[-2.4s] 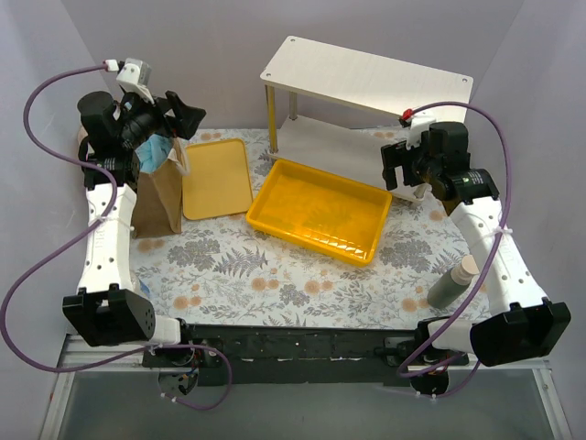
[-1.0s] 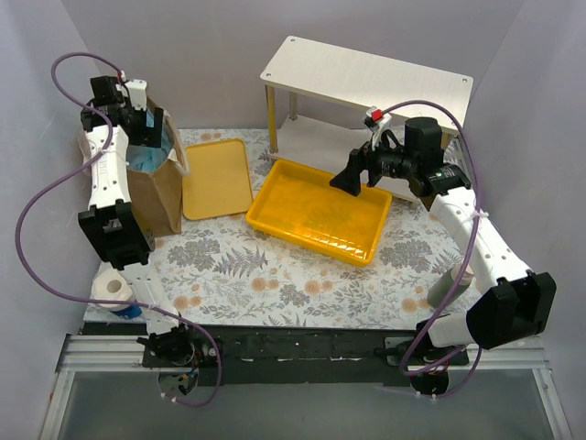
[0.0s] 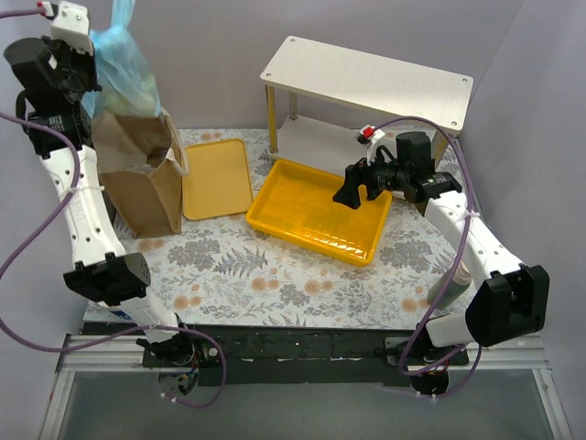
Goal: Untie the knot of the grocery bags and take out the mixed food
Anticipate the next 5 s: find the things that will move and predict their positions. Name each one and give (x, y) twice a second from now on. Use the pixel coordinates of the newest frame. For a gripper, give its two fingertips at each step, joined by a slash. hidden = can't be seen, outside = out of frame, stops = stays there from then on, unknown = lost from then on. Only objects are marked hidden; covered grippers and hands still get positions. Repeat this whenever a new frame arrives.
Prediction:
blue plastic bag: (123, 73) (204, 127) (240, 236) (240, 268) (235, 285) (231, 302) (233, 277) (234, 264) stops
robot's left gripper: (90, 54)/(92, 55) (172, 71)/(173, 72) (222, 214)/(223, 215) (216, 234)/(228, 246) (209, 234)/(222, 254) (241, 263)/(247, 287) (242, 253)/(243, 255) (223, 224)/(244, 239) (192, 234)/(215, 251) (202, 253)/(204, 254) (202, 252)/(204, 253)
robot's right gripper: (333, 197)/(351, 181) (334, 195)/(352, 179) (337, 200)/(355, 182) (325, 212)/(340, 189) (295, 239)/(298, 208) (301, 246)/(306, 217) (306, 251)/(311, 221) (272, 259)/(271, 227) (239, 244)/(241, 220) (237, 244)/(237, 241) (292, 246)/(292, 246)

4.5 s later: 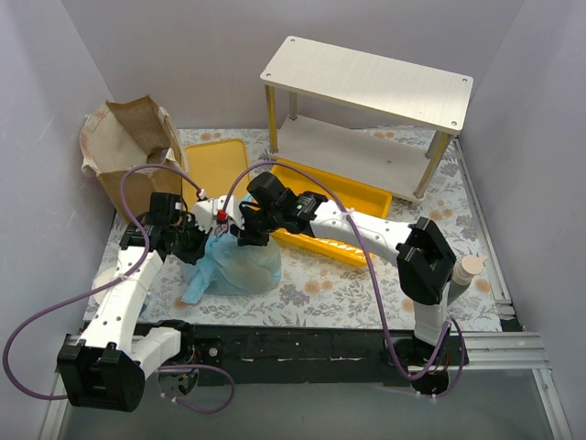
blue plastic bag: (234, 263) (234, 263) (237, 262) (240, 260) (244, 258) (245, 258) (247, 258) (248, 259) (249, 260) (254, 264) (258, 267)
robot's left gripper: (202, 254)/(204, 255) (203, 252)/(204, 253) (195, 226)/(214, 235) (203, 237)/(204, 237) (188, 236)/(200, 238) (204, 238)/(214, 246) (210, 251)/(211, 252) (198, 246)/(206, 253) (230, 244)/(237, 258) (226, 256)/(226, 257) (210, 239)/(223, 257)
robot's right gripper: (238, 244)/(238, 243) (295, 246)/(295, 246) (259, 254)/(258, 224) (243, 254)/(243, 254) (292, 250)/(291, 235) (266, 252)/(265, 235) (265, 250)/(265, 250) (307, 259)/(306, 247) (273, 255)/(272, 235) (290, 260)/(290, 260) (325, 269)/(327, 246)

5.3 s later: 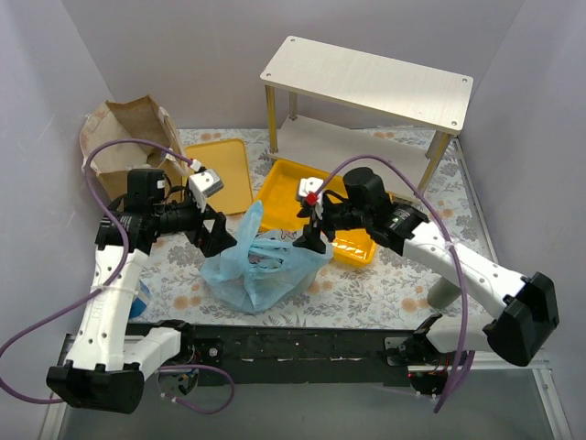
blue plastic bag: (261, 269) (261, 269) (260, 242) (264, 237) (273, 259) (265, 254) (249, 245) (231, 244) (243, 262) (238, 262) (237, 265)
robot's left gripper: (218, 216)/(237, 241) (235, 240)/(238, 244) (187, 181)/(188, 182) (189, 189)/(217, 213) (253, 197)/(265, 215) (268, 212)/(269, 212) (189, 192)/(191, 193) (178, 224)/(179, 226) (167, 181)/(200, 209) (201, 175)/(224, 188) (217, 201)/(236, 216)
robot's right gripper: (292, 244)/(296, 217) (273, 251)/(273, 246) (246, 182)/(246, 182) (273, 227)/(273, 227) (295, 257)/(295, 257) (295, 256)/(295, 256) (257, 196)/(257, 196) (272, 195)/(272, 195) (281, 192)/(296, 175) (264, 260)/(258, 225) (275, 281)/(275, 281)

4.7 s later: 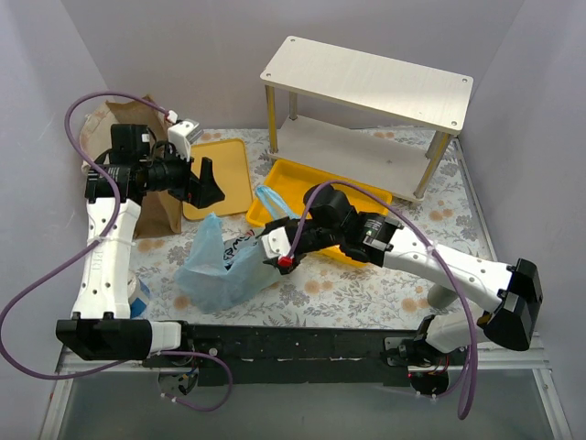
blue plastic bag: (234, 263) (240, 267) (245, 272) (249, 274) (251, 273) (248, 272) (248, 273) (249, 275) (256, 279) (248, 275) (246, 273)
robot's left gripper: (202, 183)/(225, 195) (246, 235)/(259, 253) (238, 239)/(250, 260) (270, 265)/(270, 267) (239, 278)/(240, 281) (215, 228)/(218, 234) (225, 194)/(240, 221) (237, 263)/(242, 289) (233, 287)/(236, 312) (204, 241)/(222, 267) (195, 231)/(217, 257)
robot's right gripper: (262, 262)/(255, 240) (285, 296)/(285, 296) (285, 294)/(285, 294) (288, 292)/(288, 292) (292, 292)/(292, 292) (307, 308)/(307, 308) (295, 288)/(288, 272) (268, 287)/(268, 286) (272, 294)/(272, 289) (247, 260)/(249, 250) (239, 256)/(239, 256)

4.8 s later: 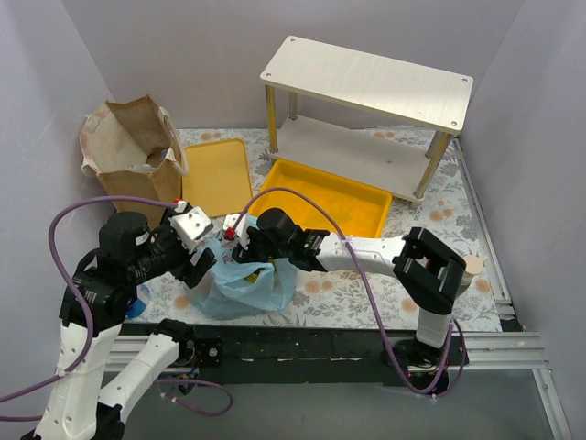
toy pineapple: hidden hidden hidden hidden (264, 196) (315, 187) (340, 190) (348, 219) (348, 226) (317, 216) (306, 213)
robot's left gripper: (196, 233)/(217, 259) (201, 239)/(224, 268) (211, 245)/(226, 264) (208, 246)/(228, 273) (189, 231)/(219, 254) (191, 225)/(220, 249) (193, 228)/(222, 251) (195, 232)/(223, 255) (201, 235)/(227, 258) (201, 234)/(227, 258) (196, 228)/(223, 252)
robot's right gripper: (236, 264)/(239, 250) (242, 254)/(242, 254) (255, 259)/(255, 259) (254, 226)/(254, 226) (264, 131)/(264, 131) (329, 141)/(329, 141) (344, 174)/(344, 174) (354, 210)/(354, 210) (352, 223)/(363, 198) (320, 188)/(326, 167) (265, 285)/(265, 285)

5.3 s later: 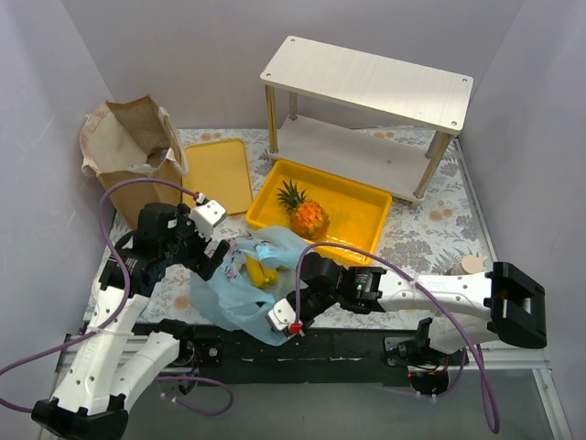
blue plastic bag: (249, 283) (249, 281) (249, 278) (248, 267) (249, 259) stops
yellow banana bunch: (260, 269) (258, 269) (255, 263) (252, 250) (253, 234) (240, 179) (279, 170) (345, 187) (356, 225) (354, 233) (351, 235)
robot's left gripper: (196, 235)/(223, 260) (195, 236)/(222, 260) (194, 228)/(222, 253) (197, 234)/(224, 259) (187, 228)/(217, 250) (172, 220)/(206, 238) (164, 216)/(199, 231) (169, 210)/(204, 226) (167, 212)/(202, 229) (167, 216)/(202, 231) (175, 216)/(209, 232)
robot's right gripper: (270, 330)/(270, 330) (271, 288)/(268, 280) (271, 290)/(262, 274) (264, 268)/(264, 268) (263, 235)/(263, 235) (250, 190)/(250, 190) (291, 150)/(291, 150) (349, 213)/(349, 213) (367, 244)/(367, 244) (365, 236)/(364, 235) (358, 237)/(349, 214)

